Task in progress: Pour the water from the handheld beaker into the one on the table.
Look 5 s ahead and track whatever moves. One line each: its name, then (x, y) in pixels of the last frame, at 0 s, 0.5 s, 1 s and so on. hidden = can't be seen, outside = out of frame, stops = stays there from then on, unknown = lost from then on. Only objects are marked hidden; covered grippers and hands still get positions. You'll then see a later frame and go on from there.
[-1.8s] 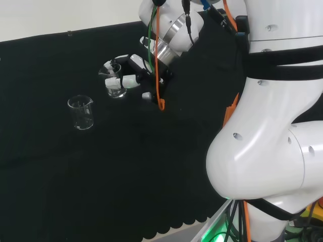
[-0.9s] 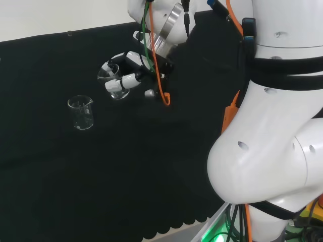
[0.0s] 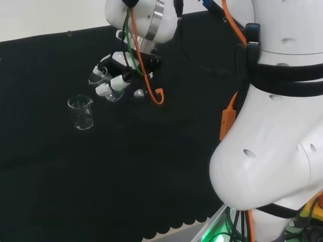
clear glass beaker: (106, 85) (103, 87) (102, 86) (101, 86) (100, 86) stops
robot's hand: (101, 84) (93, 85) (92, 85) (90, 85) (90, 86) (91, 88) (90, 89) (89, 89) stops

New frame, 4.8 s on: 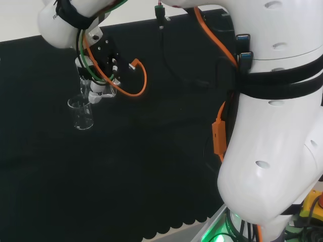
clear glass beaker: (98, 86) (98, 86) (97, 85) (97, 85) (96, 84) (96, 84) (95, 83) stops

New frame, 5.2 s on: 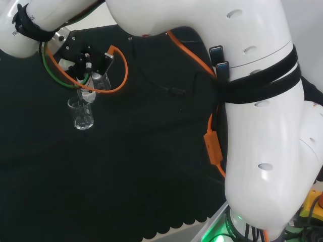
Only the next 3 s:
clear glass beaker: (93, 84) (93, 85) (92, 84) (92, 82) (92, 80) (91, 77) (91, 75)
robot's hand: (84, 90) (84, 90) (83, 90) (82, 88) (82, 86) (83, 82) (80, 78)

